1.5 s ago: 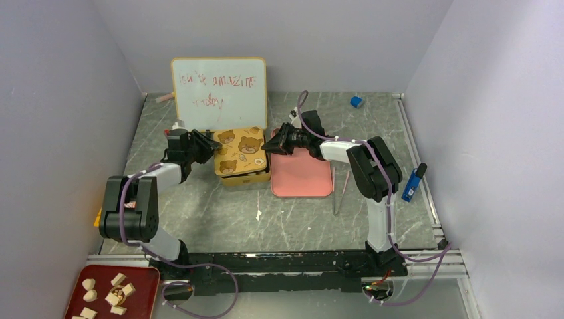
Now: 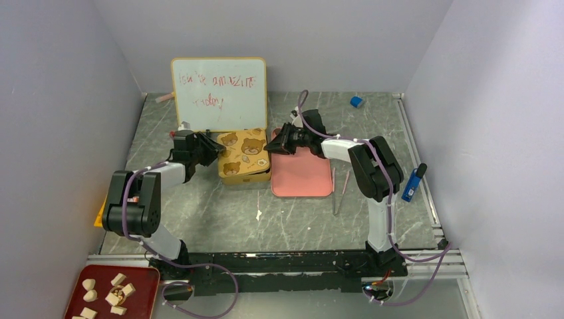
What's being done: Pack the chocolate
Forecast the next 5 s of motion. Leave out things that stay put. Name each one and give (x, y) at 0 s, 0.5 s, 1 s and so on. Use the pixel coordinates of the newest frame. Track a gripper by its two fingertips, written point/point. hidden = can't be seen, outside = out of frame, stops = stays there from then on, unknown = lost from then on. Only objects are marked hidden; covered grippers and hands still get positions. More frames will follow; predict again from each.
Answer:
robot's left gripper: (220, 153)/(225, 147) (222, 151)/(227, 145) (224, 150)/(229, 144) (224, 150)/(230, 144) (225, 148)/(230, 142) (227, 147)/(233, 141) (230, 145)/(236, 140) (231, 147)/(238, 142) (232, 151)/(239, 146) (230, 153)/(238, 148) (227, 154)/(235, 149)
robot's right gripper: (265, 149)/(266, 150) (264, 147)/(268, 150) (264, 143)/(272, 147) (270, 144)/(280, 147) (267, 134)/(277, 137) (267, 138)/(278, 141) (269, 139)/(277, 141) (271, 141)/(278, 143) (271, 142)/(278, 144) (268, 144)/(274, 146) (265, 146)/(271, 148)

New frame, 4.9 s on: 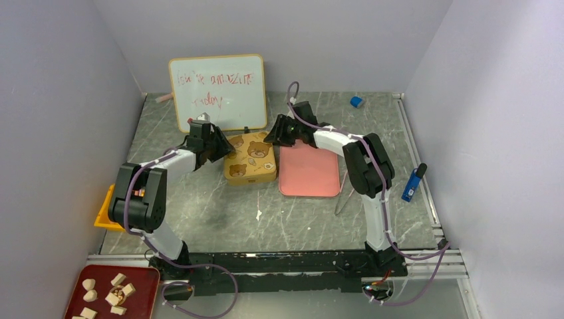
robot's right gripper: (265, 146)/(271, 148) (265, 147)/(271, 149) (265, 146)/(272, 148) (264, 148)/(273, 150) (265, 154)/(274, 156) (265, 156)/(275, 158) (266, 162)/(276, 164) (262, 160)/(271, 162) (262, 158)/(270, 160) (263, 156)/(273, 158) (264, 154)/(275, 156)

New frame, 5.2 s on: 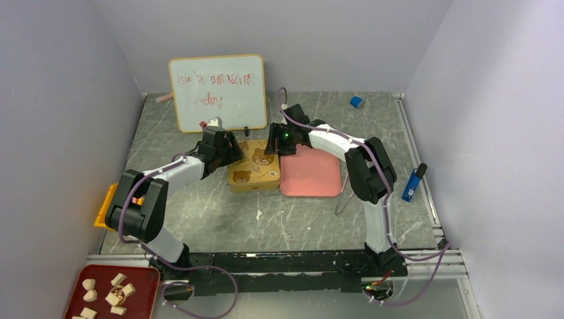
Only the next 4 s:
robot's right gripper: (265, 154)/(277, 156) (267, 153)/(279, 154) (274, 147)/(286, 148) (277, 141)/(289, 140) (278, 159)/(278, 159) (279, 164)/(279, 164) (282, 174)/(282, 174) (282, 172)/(282, 172) (278, 166)/(278, 166)

